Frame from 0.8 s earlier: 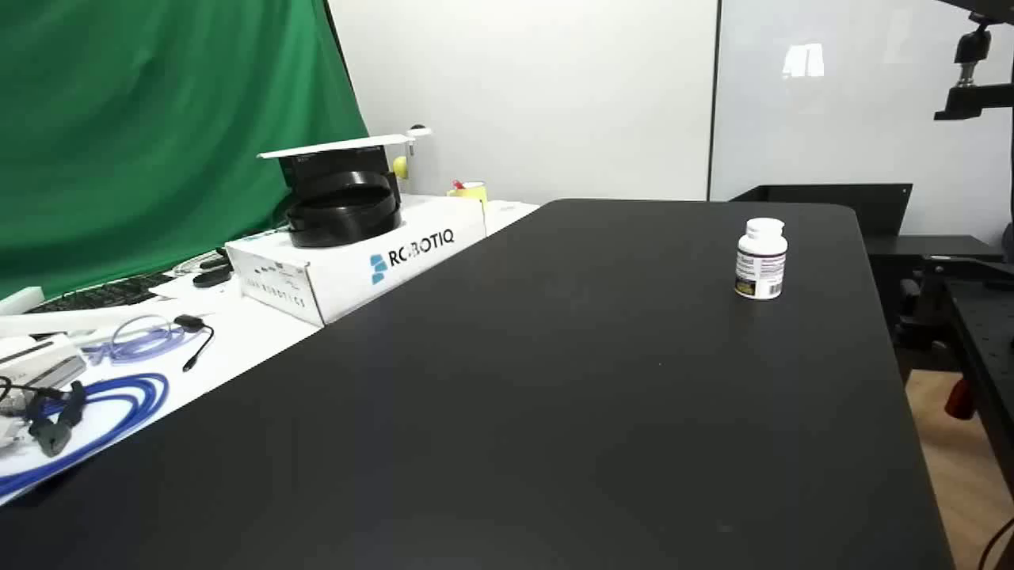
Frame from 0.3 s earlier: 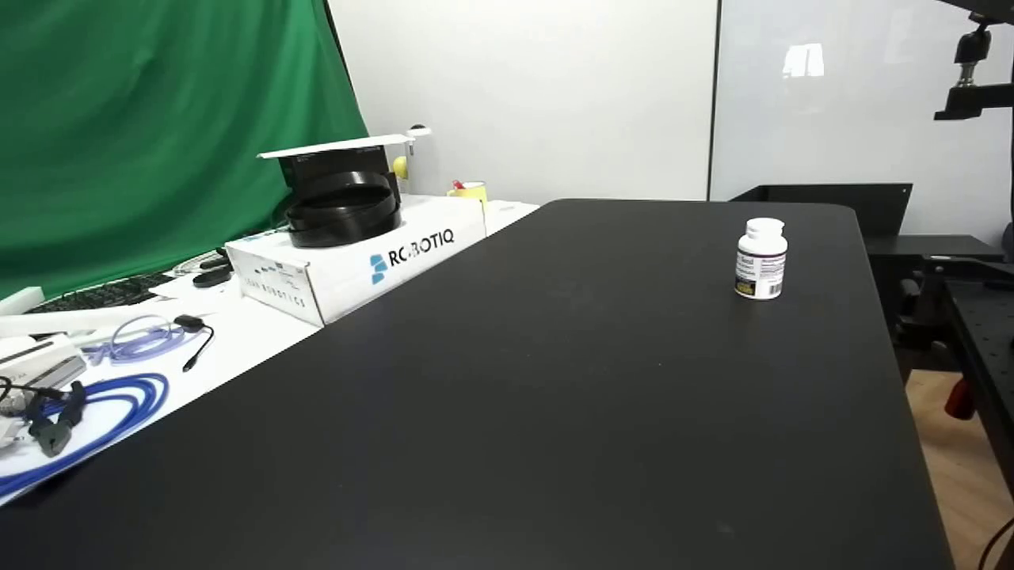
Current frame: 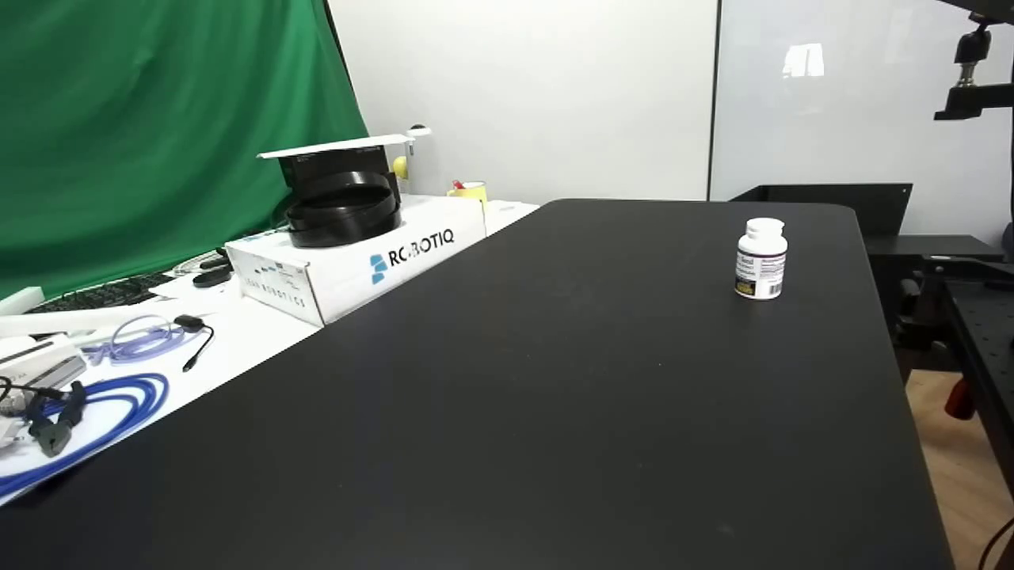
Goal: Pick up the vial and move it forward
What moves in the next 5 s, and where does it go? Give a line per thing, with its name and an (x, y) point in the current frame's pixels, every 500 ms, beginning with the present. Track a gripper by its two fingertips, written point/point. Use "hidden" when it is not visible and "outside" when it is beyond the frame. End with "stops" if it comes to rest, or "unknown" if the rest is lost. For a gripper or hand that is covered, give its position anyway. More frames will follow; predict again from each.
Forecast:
gripper: outside outside outside (769, 25)/(772, 26) (763, 58)/(765, 63) (762, 60)/(764, 66) (761, 106)/(765, 117) (773, 154)/(778, 171) (767, 191)/(773, 210) (758, 210)/(766, 230) (763, 224)/(770, 243)

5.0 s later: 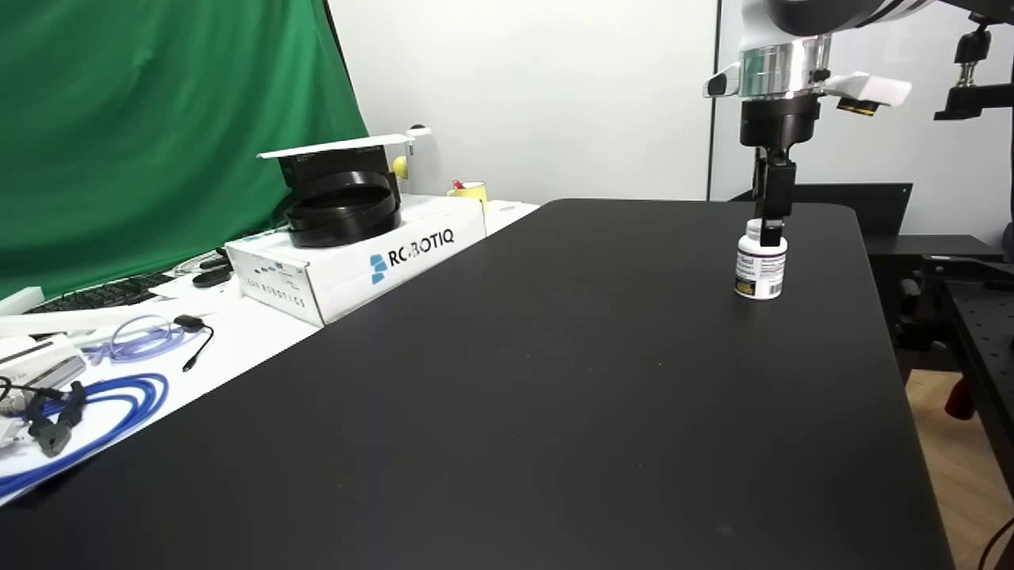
white vial with label: (760, 260) (754, 257) (732, 236) (673, 220) (615, 203) (607, 201) (590, 201) (550, 210) (520, 228) (524, 246) (524, 257)
gripper: (763, 224)/(770, 243) (755, 227)/(758, 238) (730, 205)/(733, 216) (655, 175)/(654, 183) (606, 170)/(603, 179) (608, 171)/(605, 180) (599, 172)/(595, 180) (547, 182)/(542, 190) (520, 204)/(514, 212) (525, 223)/(519, 232) (528, 230)/(521, 241)

